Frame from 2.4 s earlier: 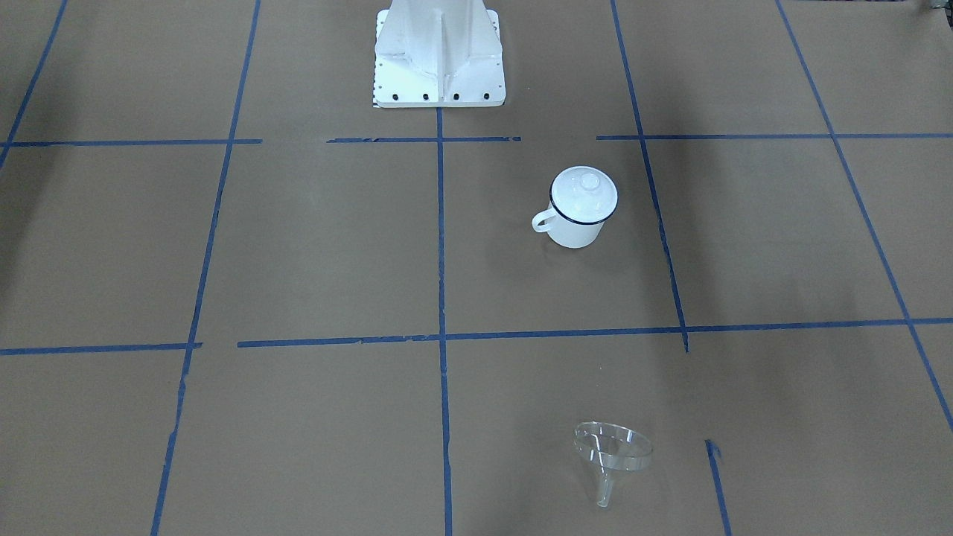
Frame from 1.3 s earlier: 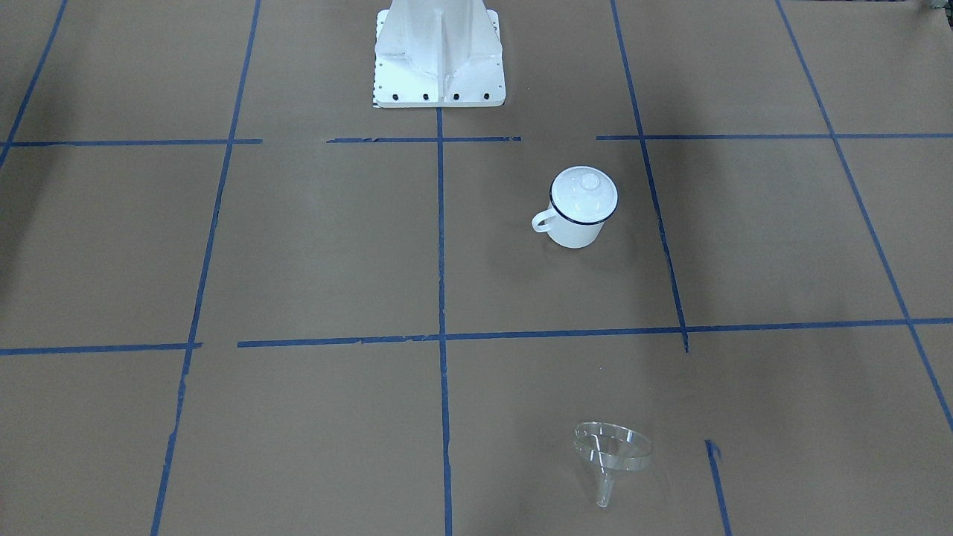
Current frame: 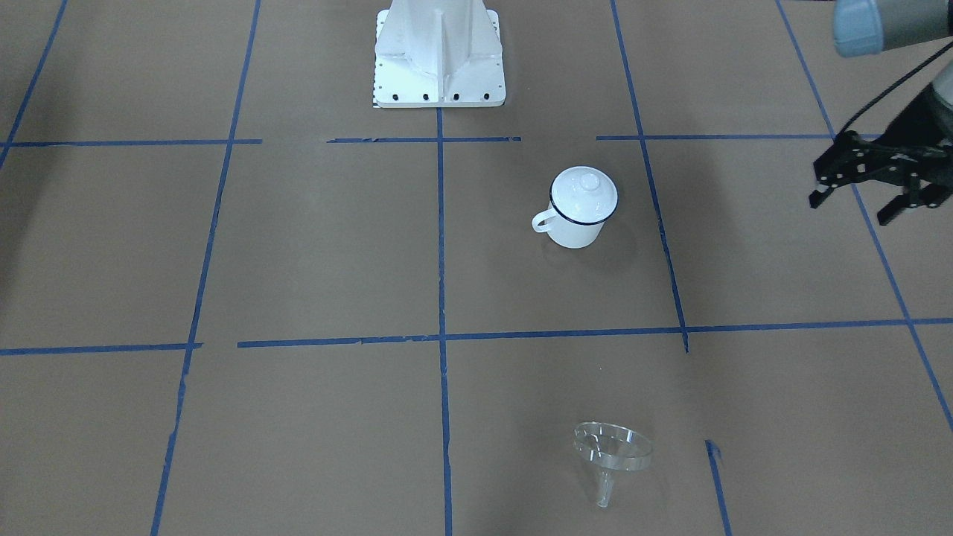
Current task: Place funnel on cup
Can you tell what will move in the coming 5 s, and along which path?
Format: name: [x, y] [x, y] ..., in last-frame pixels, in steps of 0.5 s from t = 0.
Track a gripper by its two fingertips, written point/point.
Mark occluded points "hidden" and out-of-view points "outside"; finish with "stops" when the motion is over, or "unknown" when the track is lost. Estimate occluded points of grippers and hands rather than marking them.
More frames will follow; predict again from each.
white round cup lid: [584, 192] [584, 192] [584, 192] [584, 192] [584, 192] [584, 192] [584, 192] [587, 191] [618, 173] [649, 156] [669, 147]
robot's left gripper: [866, 222]/[803, 206] [694, 198]/[639, 192] [619, 186]/[566, 188] [609, 184]/[556, 187] [611, 189]/[559, 193] [609, 188]/[560, 192] [609, 187]/[563, 190] [607, 182]/[569, 186] [599, 168]/[579, 170] [650, 135]/[628, 134] [682, 138]/[662, 137]

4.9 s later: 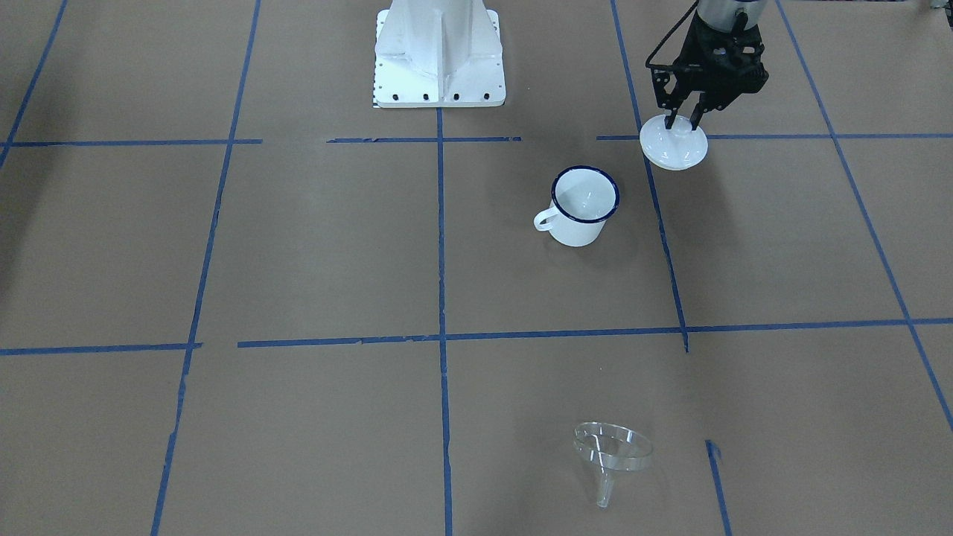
white round cup lid: [673, 143] [656, 162] [639, 181] stops
clear funnel: [610, 454] [610, 454] [610, 454] [610, 454] [610, 454] [610, 454] [610, 454] [610, 454] [610, 454] [609, 444] [603, 416]
robot's left gripper: [689, 130]/[668, 128] [658, 167]/[640, 166] [652, 173]/[634, 172] [658, 172]/[630, 171] [705, 176]/[654, 174] [696, 230]/[655, 240] [637, 333]/[611, 358] [620, 404]/[597, 437] [617, 433]/[596, 464] [607, 453]/[599, 465] [615, 473]/[614, 476]

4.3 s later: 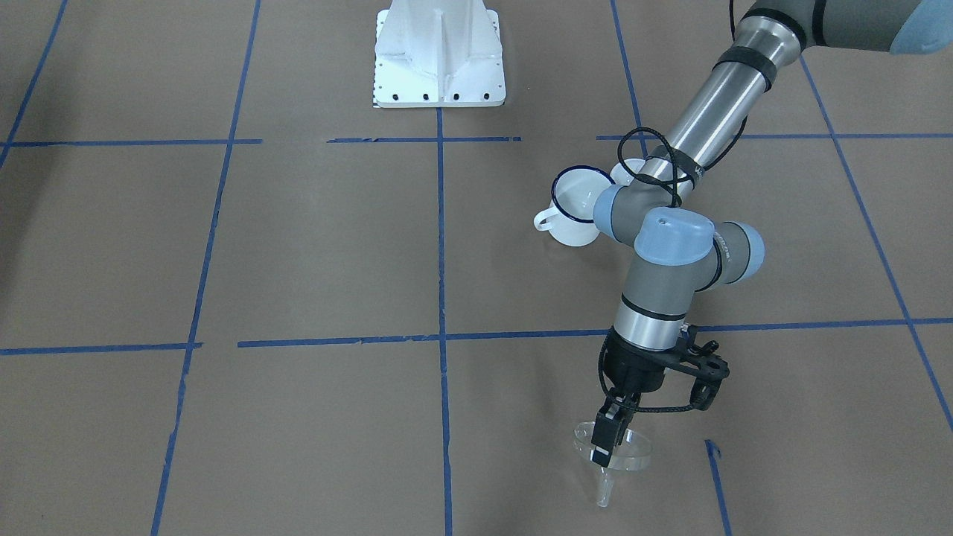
clear funnel: [610, 454] [605, 426] [600, 398] [596, 362] [598, 266] [600, 169] [595, 165] [589, 180] [587, 188] stops
robot's left gripper: [612, 444]/[597, 467] [609, 462]/[605, 468] [618, 481]/[617, 483] [582, 356]/[580, 358] [580, 177]/[577, 178] [564, 147]/[561, 148] [566, 173]/[564, 174] [564, 196]/[562, 197] [554, 189]/[552, 189] [557, 191]/[552, 193] [581, 192]/[546, 201]

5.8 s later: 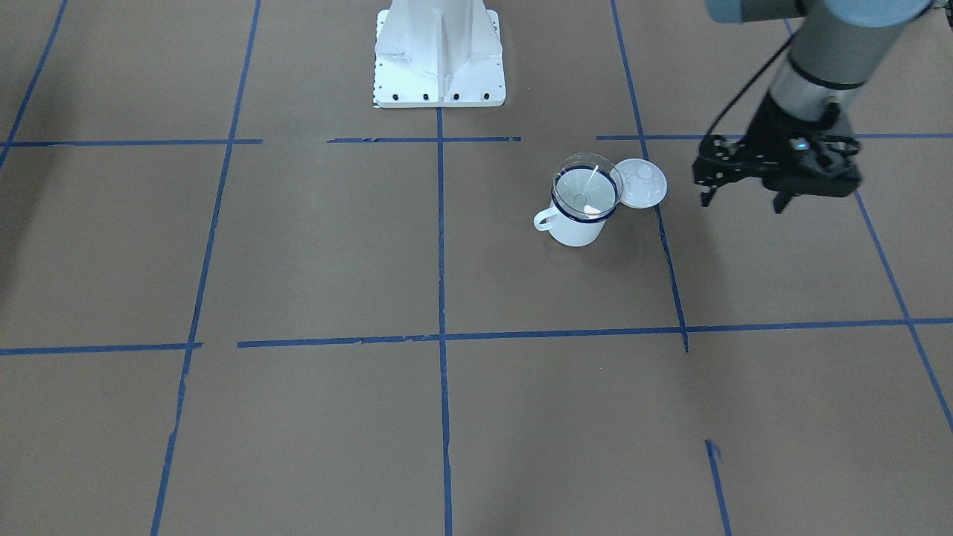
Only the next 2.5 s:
robot's left gripper: [845, 214]/[776, 203] outside outside outside stops

